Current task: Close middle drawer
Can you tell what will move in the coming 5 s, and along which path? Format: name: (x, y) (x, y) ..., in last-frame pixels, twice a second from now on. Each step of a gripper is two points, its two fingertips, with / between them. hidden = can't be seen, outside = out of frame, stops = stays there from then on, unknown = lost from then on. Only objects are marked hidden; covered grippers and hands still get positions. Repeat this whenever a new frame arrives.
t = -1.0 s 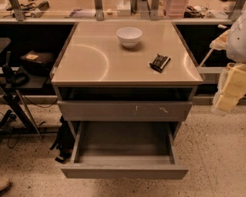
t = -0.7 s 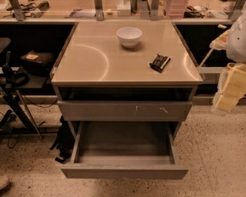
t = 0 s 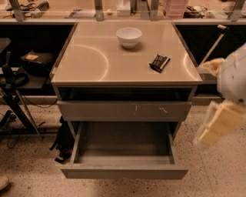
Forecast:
robot gripper: (199, 67)/(197, 144) (191, 88)/(177, 169) (193, 96)/(173, 174) (189, 122)/(169, 189) (184, 149)/(168, 195) (189, 149)/(169, 195) (188, 154)/(170, 195) (190, 169)/(173, 195) (192, 177)/(175, 195) (190, 178)/(175, 195) (185, 179)/(175, 195)

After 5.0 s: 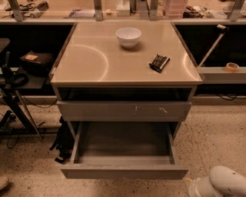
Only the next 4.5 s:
grey drawer: (125, 149) (125, 145) (125, 145) (125, 137) (125, 134) (125, 133) (125, 130) (125, 127) (125, 124) (125, 123)
robot gripper: (185, 179)/(175, 195) (178, 172)/(173, 195) (173, 169)/(170, 195) (167, 160)/(165, 195) (165, 155)/(163, 192) (166, 154)/(163, 189) (164, 150)/(161, 185) (162, 146)/(159, 180) (161, 140)/(158, 173) (158, 137)/(155, 166)

